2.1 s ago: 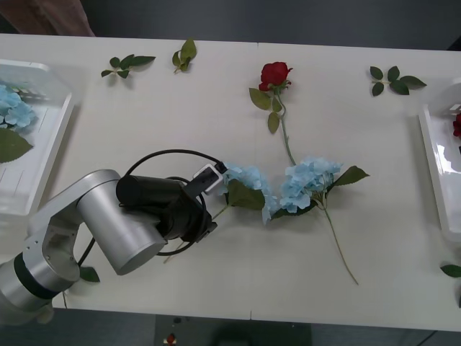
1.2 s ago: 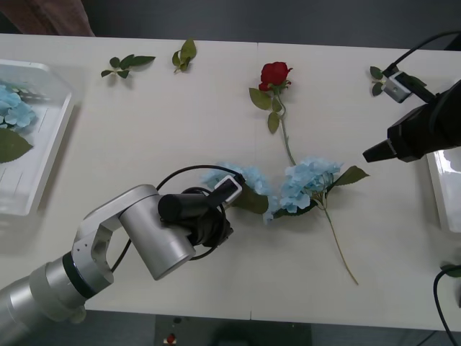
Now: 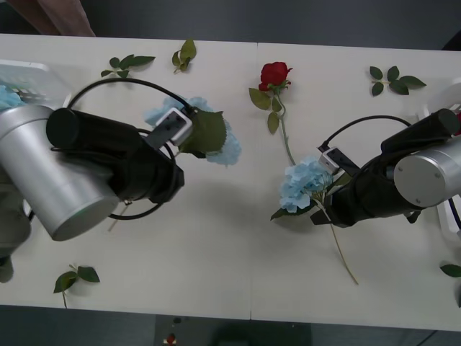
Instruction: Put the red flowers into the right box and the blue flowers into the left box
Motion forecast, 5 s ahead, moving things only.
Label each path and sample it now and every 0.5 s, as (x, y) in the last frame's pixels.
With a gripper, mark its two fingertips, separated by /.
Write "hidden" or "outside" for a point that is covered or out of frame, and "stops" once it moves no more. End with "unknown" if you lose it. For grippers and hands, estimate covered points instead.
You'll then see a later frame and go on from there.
blue hydrangea flower: (189, 143) (63, 84) (6, 90) (13, 119) (20, 125) stops
blue hydrangea flower: (316, 197) (316, 197) (316, 197) (316, 197) (312, 201) (315, 178) (285, 114) (280, 66) (283, 28) (278, 5) (275, 4)
robot's left gripper: (170, 169)/(170, 169) (45, 122)/(45, 122) outside outside outside (27, 132)/outside (78, 131)/(40, 123) (110, 143)/(81, 146) (149, 153)/(123, 156) (237, 153)/(207, 153) (296, 145)/(255, 144)
robot's right gripper: (315, 217)/(343, 197) (317, 233)/(345, 212) (314, 235)/(343, 216) (315, 232)/(337, 218) (330, 224)/(330, 224) (333, 204)/(333, 204) (301, 150)/(301, 150) (289, 113)/(289, 113) (285, 79)/(285, 79) (272, 61)/(272, 61) (268, 62)/(268, 62)

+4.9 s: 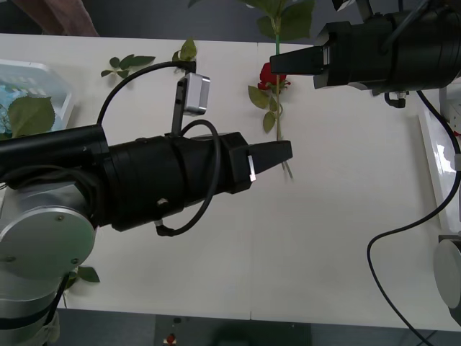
blue hydrangea flower: (275, 4) (275, 4) (268, 6) (246, 5) (224, 4) hidden hidden hidden hidden (4, 151) (4, 151)
robot's left gripper: (287, 148)/(247, 147) (313, 112)/(279, 114) (306, 124)/(306, 124) (304, 125)/(303, 125) (274, 116)/(274, 116) (131, 131)/(131, 131) outside outside outside outside outside
robot's right gripper: (268, 62)/(268, 62) (268, 62)/(268, 62) (268, 62)/(268, 62) (268, 59)/(268, 65) (268, 57)/(268, 66) (270, 56)/(270, 65) (301, 79)/(315, 79) (305, 109)/(333, 102) (285, 108)/(319, 101) (281, 105)/(315, 96) (278, 110)/(310, 99)

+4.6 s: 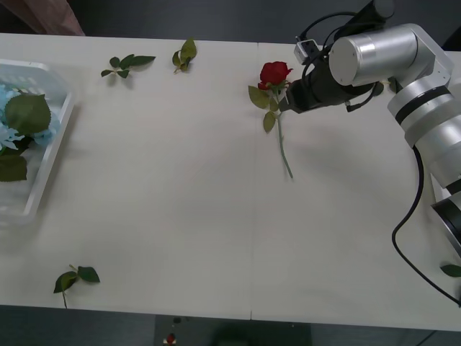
red rose: (273, 104) (273, 104) (273, 104) (273, 104) (273, 104) (273, 104) (281, 101) (282, 97) (290, 74) (349, 45) (443, 43)
robot's left gripper: outside outside (14, 168)/outside (87, 157)/(57, 143) (165, 168)/(139, 145) (189, 175)/(166, 149) (189, 175)/(167, 149) (189, 172)/(166, 147) (166, 160)/(149, 127) (148, 162)/(137, 120) (150, 166)/(140, 123)
robot's right gripper: (282, 106)/(315, 96) (278, 110)/(310, 96) (270, 110)/(302, 98) (270, 114)/(302, 102) (270, 112)/(301, 101) (269, 120)/(300, 108) (279, 118)/(290, 113) (283, 115)/(283, 115) (287, 91)/(287, 91) (347, 58)/(347, 58) (457, 58)/(457, 58)

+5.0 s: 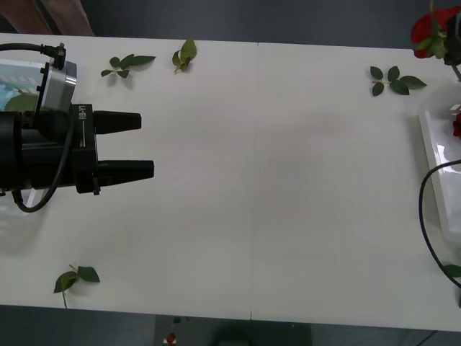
red rose: (443, 43) hidden hidden hidden hidden (455, 140) stops
robot's right gripper: (449, 56)/(449, 56) outside outside outside outside outside outside (438, 107)/outside (422, 104)/(437, 61) (411, 121)/(411, 73) (397, 142)/(391, 97)

